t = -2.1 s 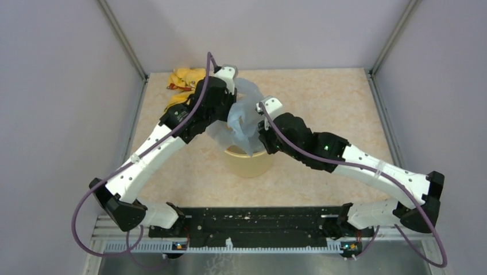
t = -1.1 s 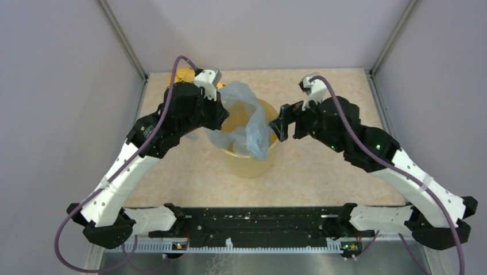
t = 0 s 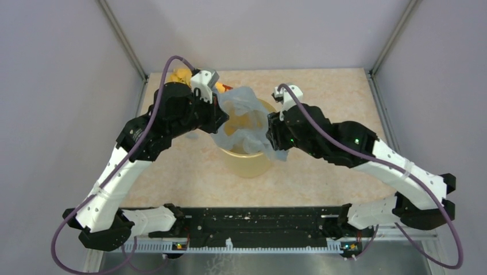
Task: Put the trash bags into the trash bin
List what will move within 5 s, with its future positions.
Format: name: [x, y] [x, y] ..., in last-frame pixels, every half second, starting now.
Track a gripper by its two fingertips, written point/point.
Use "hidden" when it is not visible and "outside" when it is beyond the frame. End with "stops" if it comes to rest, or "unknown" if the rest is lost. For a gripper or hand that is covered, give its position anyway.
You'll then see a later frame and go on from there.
robot's left gripper: [228, 116]/[228, 116] [236, 124]/[236, 124] [233, 122]/[233, 122] [230, 133]/[230, 133] [221, 149]/[221, 149] [217, 156]/[217, 156] [215, 155]/[215, 155] [202, 143]/[219, 145] [196, 131]/[213, 133] [193, 123]/[209, 124] [191, 119]/[207, 119]
robot's right gripper: [267, 134]/[276, 130] [264, 114]/[270, 113] [271, 112]/[294, 104] [276, 124]/[297, 114] [250, 116]/[261, 106] [251, 82]/[251, 81] [247, 90]/[248, 90] [246, 87]/[248, 86] [240, 88]/[250, 82] [237, 89]/[258, 76] [260, 93]/[285, 81]

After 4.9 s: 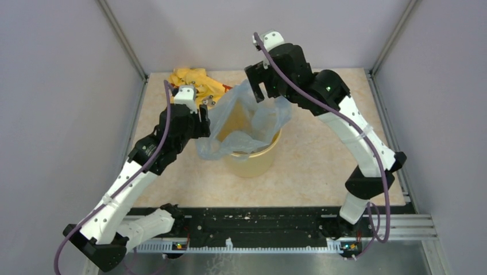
translucent blue trash bag: [244, 122] [244, 125] [246, 127] [249, 128] [249, 128] [250, 128] [250, 128] [250, 128] [253, 128] stops
robot's left gripper: [191, 120]/[208, 121] [199, 121]/[204, 121] [203, 127]/[203, 127] [205, 129]/[205, 129] [207, 133]/[207, 133] [209, 135]/[209, 135] [210, 135]/[210, 135] [210, 135]/[210, 135] [210, 135]/[210, 135] [210, 136]/[210, 136] [207, 126]/[207, 126]
robot's right gripper: [255, 88]/[279, 76] [279, 117]/[295, 110] [295, 133]/[297, 132] [295, 131]/[297, 131] [288, 133]/[307, 131] [292, 123]/[312, 118] [256, 141]/[268, 129] [250, 141]/[254, 137] [251, 158]/[251, 157] [257, 167]/[257, 167] [261, 165]/[261, 165]

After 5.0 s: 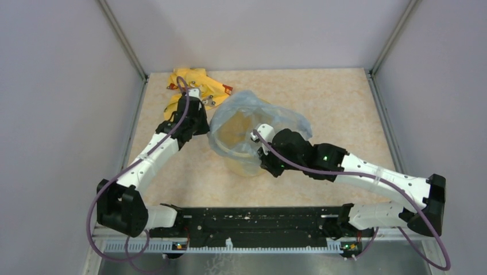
robot's left gripper: [207, 126]/[207, 126] [196, 124]/[196, 124] [200, 121]/[200, 121] [202, 122]/[202, 122] [202, 122]/[202, 122] [205, 119]/[205, 119] [207, 123]/[207, 123] [210, 135]/[210, 135] [212, 137]/[212, 137] stops
robot's right gripper: [261, 165]/[262, 165] [268, 168]/[268, 168] [256, 165]/[266, 152] [242, 123]/[258, 106] [244, 102]/[256, 91] [252, 86]/[252, 86] [253, 84]/[253, 84] [255, 92]/[255, 92] [255, 86]/[268, 83] [276, 90]/[293, 87] [288, 119]/[301, 118]

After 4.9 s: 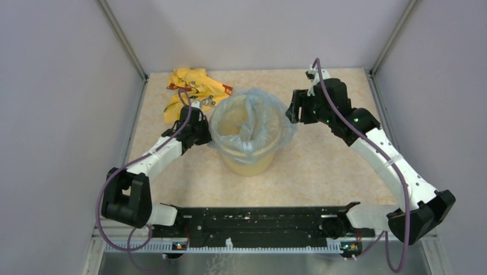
robot's left gripper: [213, 137]/[213, 137] [213, 137]/[213, 137] [214, 141]/[214, 141] [210, 152]/[210, 152] [210, 153]/[210, 153] [208, 151]/[211, 150] [206, 144]/[211, 143] [211, 137]/[214, 136] [201, 108]/[213, 106] [224, 98]/[238, 102] [233, 101]/[235, 102]
robot's right gripper: [287, 112]/[302, 111] [289, 125]/[294, 125] [292, 141]/[292, 141] [299, 147]/[300, 147] [306, 146]/[306, 146] [301, 142]/[309, 144] [307, 132]/[320, 134] [274, 101]/[289, 98] [263, 101]/[278, 95] [260, 100]/[270, 94] [264, 99]/[269, 96]

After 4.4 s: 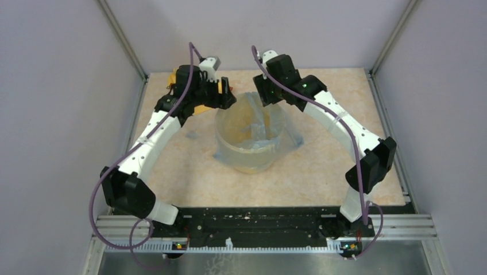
translucent blue trash bag: [255, 132] [258, 132] [261, 131] [261, 129] [264, 135] stops
yellow trash bin: [250, 133] [253, 132] [255, 130] [256, 129] [260, 134] [262, 137] [262, 137] stops
robot's left gripper: [222, 97]/[236, 100] [232, 101]/[236, 102] [228, 103]/[228, 103] [229, 105]/[229, 105] [237, 108]/[237, 108] [238, 108]/[238, 108] [237, 107]/[237, 107] [235, 107]/[235, 107] [233, 106]/[233, 106] [231, 105]/[234, 106] [223, 93]/[238, 98]
robot's right gripper: [261, 98]/[273, 93] [263, 98]/[268, 96] [279, 100]/[282, 99] [282, 105]/[290, 103] [266, 89]/[274, 85] [268, 96]/[269, 95] [276, 97]/[278, 97] [279, 99]/[285, 97] [288, 108]/[290, 107] [290, 110]/[302, 106] [270, 108]/[282, 102]

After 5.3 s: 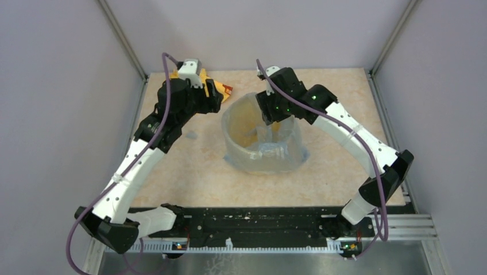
robot's left gripper: [205, 94]/[222, 95] [207, 131]/[218, 129] [225, 147]/[227, 146] [230, 153]/[230, 153] [233, 158]/[233, 158] [233, 159]/[233, 159] [233, 160]/[233, 160] [233, 160]/[233, 160] [232, 158]/[232, 158] [229, 157]/[231, 156] [229, 154]/[231, 154]
robot's right gripper: [264, 118]/[276, 113] [264, 132]/[277, 126] [263, 139]/[276, 133] [259, 143]/[272, 137] [260, 147]/[272, 141] [258, 150]/[270, 144] [258, 151]/[270, 145] [258, 151]/[270, 146] [259, 152]/[271, 146] [260, 150]/[272, 145] [265, 153]/[278, 146]

